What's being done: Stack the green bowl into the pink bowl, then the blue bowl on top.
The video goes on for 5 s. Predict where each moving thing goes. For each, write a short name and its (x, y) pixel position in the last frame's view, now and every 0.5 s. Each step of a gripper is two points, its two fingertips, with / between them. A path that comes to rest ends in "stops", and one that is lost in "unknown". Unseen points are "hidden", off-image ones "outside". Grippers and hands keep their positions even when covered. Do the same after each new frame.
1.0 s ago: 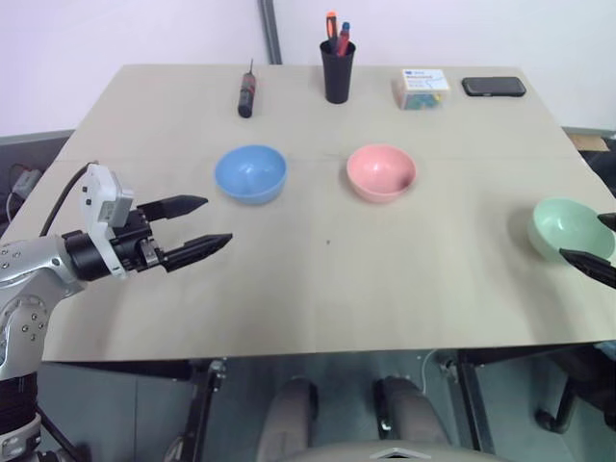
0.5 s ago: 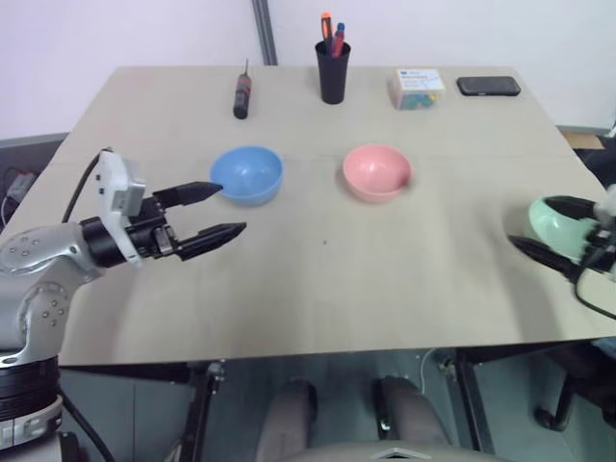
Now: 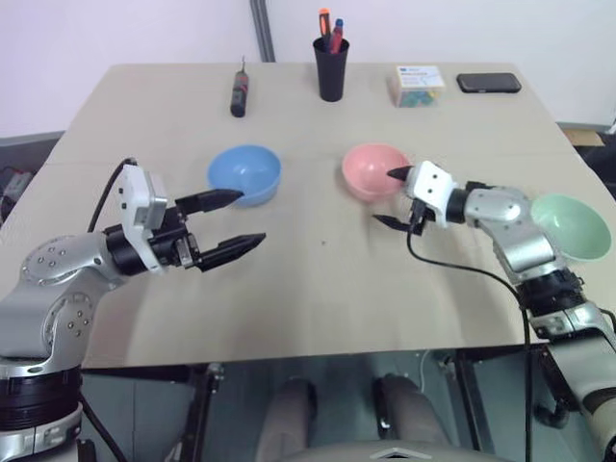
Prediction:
pink bowl: (378, 173) (376, 167) (394, 211) (401, 223) (408, 224) (401, 223) (401, 223) (408, 224) (409, 224) (409, 224) (415, 225)
green bowl: (569, 228) (566, 226) (566, 226) (569, 228) (576, 231) (569, 227) (552, 207) (431, 217) (411, 220) (412, 220) (417, 220)
blue bowl: (245, 175) (242, 175) (242, 175) (244, 174) (251, 173) (244, 175) (244, 175) (250, 174) (254, 172) (251, 172) (301, 159)
left gripper: (244, 193)/(267, 235) (232, 203)/(258, 244) (232, 200)/(260, 241) (247, 193)/(272, 233) (285, 189)/(301, 233) (292, 185)/(306, 230) (284, 186)/(299, 228) (272, 183)/(292, 223) (246, 175)/(267, 201) (253, 180)/(266, 199) (307, 181)/(316, 195)
right gripper: (386, 173)/(372, 215) (365, 190)/(362, 197) (390, 237)/(387, 245) (398, 223)/(390, 266) (538, 188)/(497, 215) (541, 222)/(515, 233) (522, 215)/(511, 220) (413, 222)/(403, 244) (403, 190)/(382, 232) (408, 176)/(383, 224) (440, 180)/(409, 226)

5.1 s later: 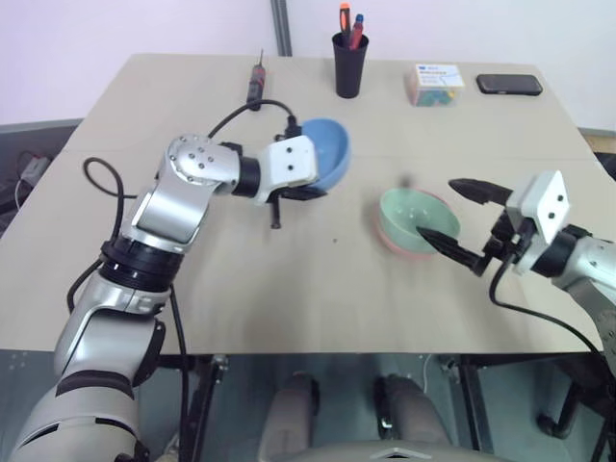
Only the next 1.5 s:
blue bowl: (314, 156) (366, 166) (393, 187) (421, 209)
left gripper: (320, 181)/(328, 193) (324, 182)/(338, 202) (303, 189)/(320, 217) (281, 197)/(302, 233)
right gripper: (448, 182)/(416, 227) (482, 206)/(448, 248) (502, 219)/(469, 258) (523, 231)/(490, 268)

